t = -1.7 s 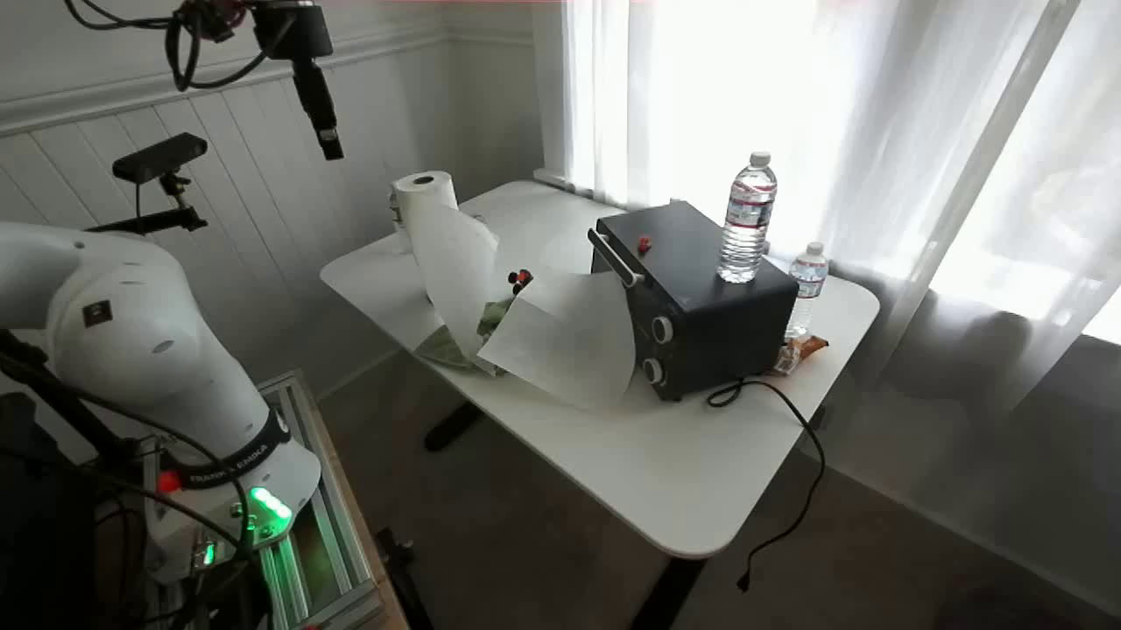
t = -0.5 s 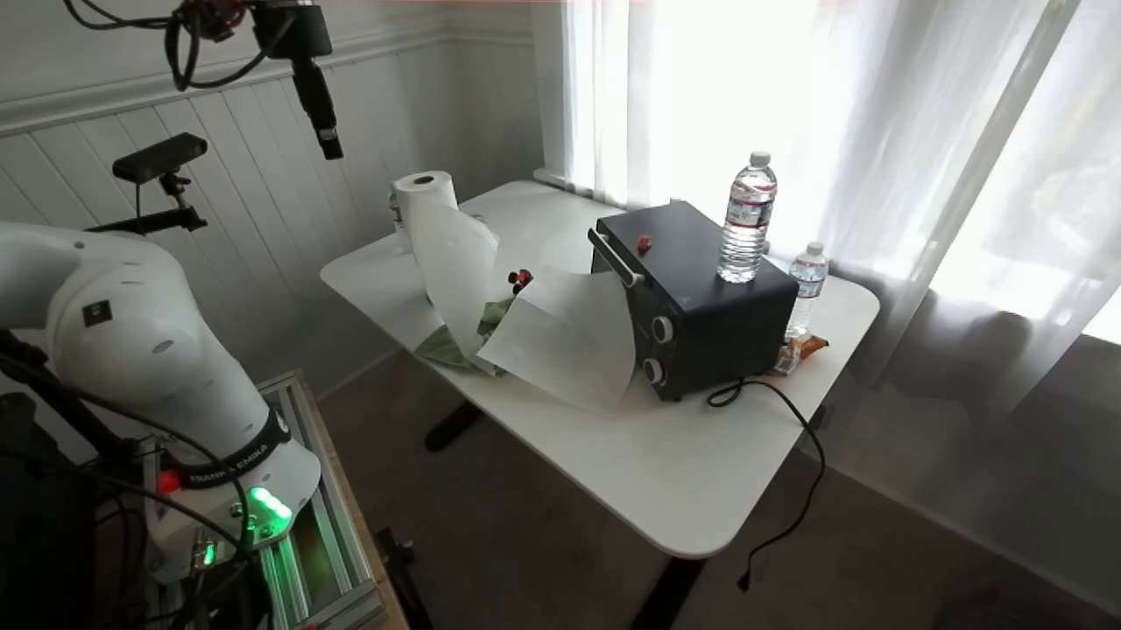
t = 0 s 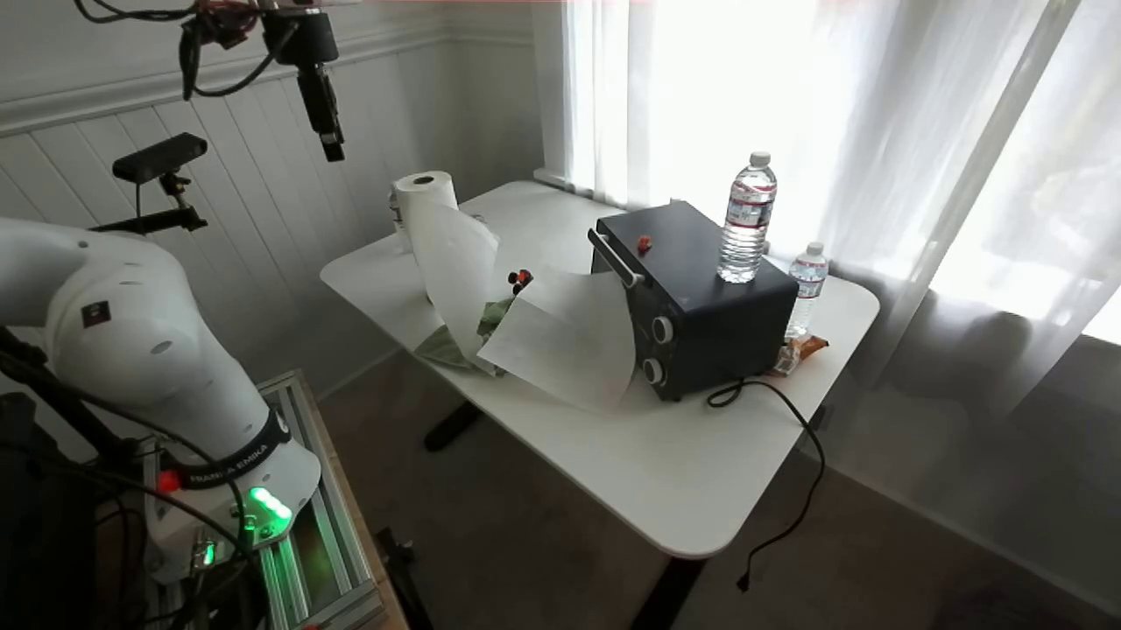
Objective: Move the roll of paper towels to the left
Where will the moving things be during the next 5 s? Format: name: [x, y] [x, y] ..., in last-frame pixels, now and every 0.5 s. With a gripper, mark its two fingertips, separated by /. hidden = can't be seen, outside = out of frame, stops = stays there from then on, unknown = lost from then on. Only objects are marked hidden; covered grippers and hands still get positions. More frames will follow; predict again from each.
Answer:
gripper: [339, 159]/[340, 144] [346, 162]/[359, 139] [351, 177]/[373, 155] [362, 190]/[388, 171] [362, 188]/[388, 169] [362, 188]/[388, 168] [364, 190]/[390, 170] [373, 195]/[397, 175] [384, 200]/[407, 179] [394, 202]/[414, 178] [401, 203]/[418, 179]

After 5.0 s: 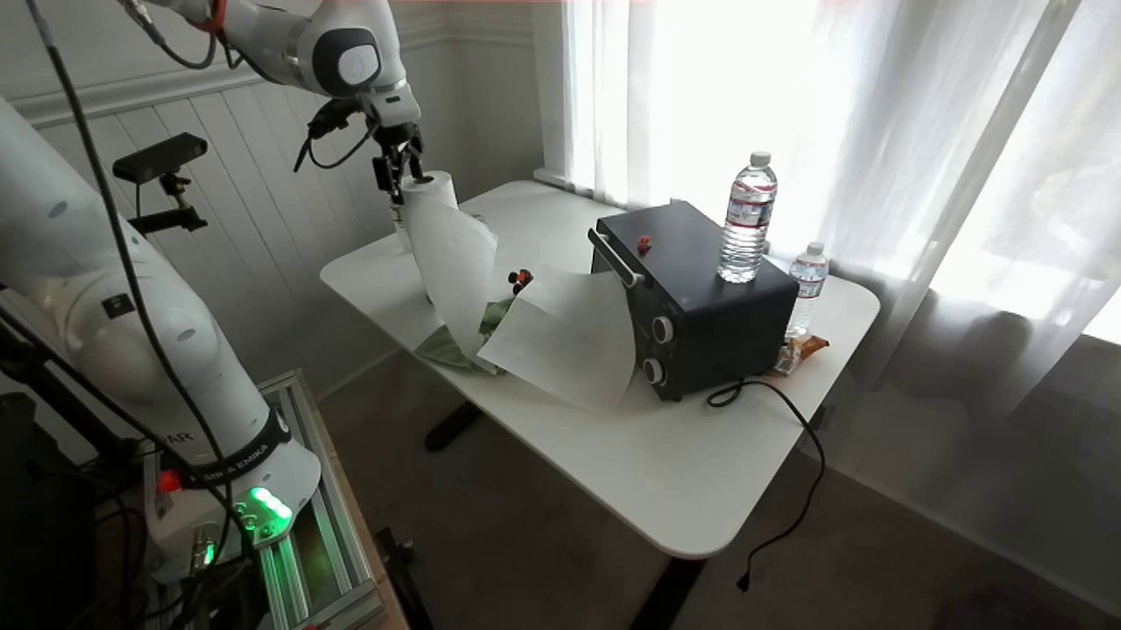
white paper towel roll: [441, 250] [442, 250] [443, 250] [444, 248] [448, 242] [456, 234] [464, 224] [471, 215] [469, 216] [463, 213] [459, 212]
gripper: [401, 203]/[418, 179] [406, 203]/[422, 180] [413, 205]/[424, 188] [418, 200]/[422, 194] [420, 195]/[423, 192] [434, 185]/[438, 182] [445, 174]/[449, 171] [445, 172]/[448, 169] [444, 173]/[448, 170] [434, 169]/[438, 166] [429, 168]/[439, 161]

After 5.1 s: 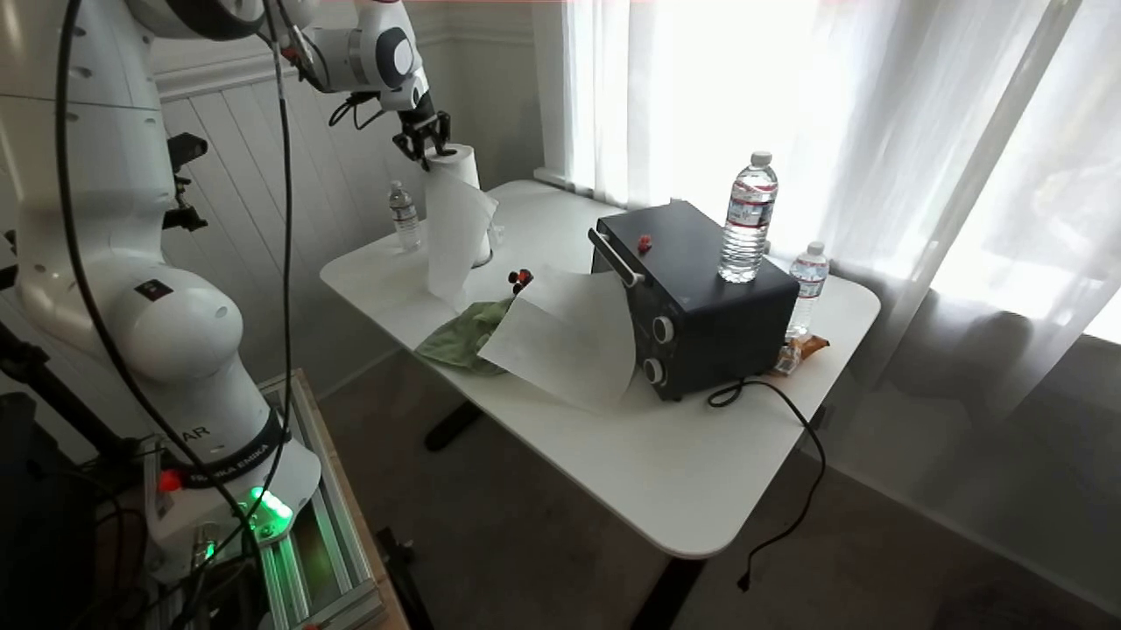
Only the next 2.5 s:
gripper: [427, 169]/[442, 160] [420, 163]/[449, 144] [415, 156]/[442, 136] [378, 150]/[403, 136] [355, 153]/[372, 150] [351, 153]/[355, 160]

